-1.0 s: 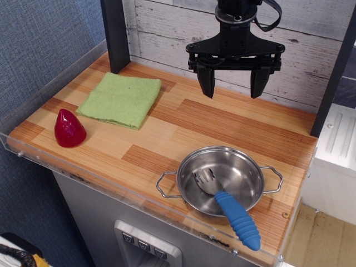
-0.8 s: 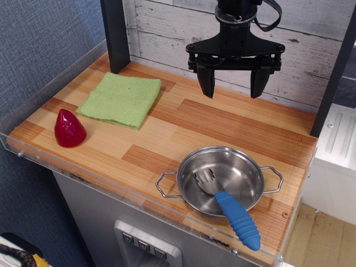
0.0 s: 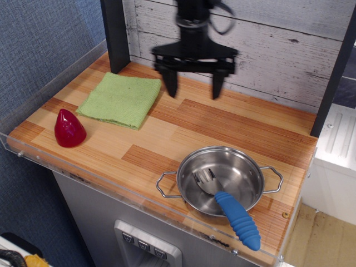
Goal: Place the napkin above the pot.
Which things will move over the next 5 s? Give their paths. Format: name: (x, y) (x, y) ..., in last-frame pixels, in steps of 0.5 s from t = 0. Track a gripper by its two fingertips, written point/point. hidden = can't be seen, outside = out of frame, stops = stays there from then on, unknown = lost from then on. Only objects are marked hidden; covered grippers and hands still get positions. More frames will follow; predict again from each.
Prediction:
green folded napkin: (121, 100) (121, 100) (121, 100) (121, 100) (121, 100) (137, 103) (146, 105) (182, 115) (217, 125) (229, 128) (234, 128)
black robot gripper: (173, 97)/(215, 99) (136, 89)/(174, 92) (99, 83)/(133, 86) (98, 89)/(130, 92) (98, 97)/(129, 101) (118, 104)/(149, 109) (128, 106)/(161, 111) (164, 115)/(197, 121) (199, 127)/(235, 133) (209, 126)/(247, 132) (215, 114)/(255, 119)

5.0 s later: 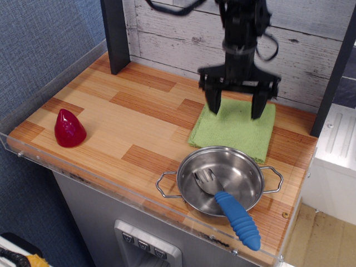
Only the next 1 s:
black robot gripper: (215, 114)/(255, 119) (190, 90)/(231, 94) (165, 65)/(207, 70)

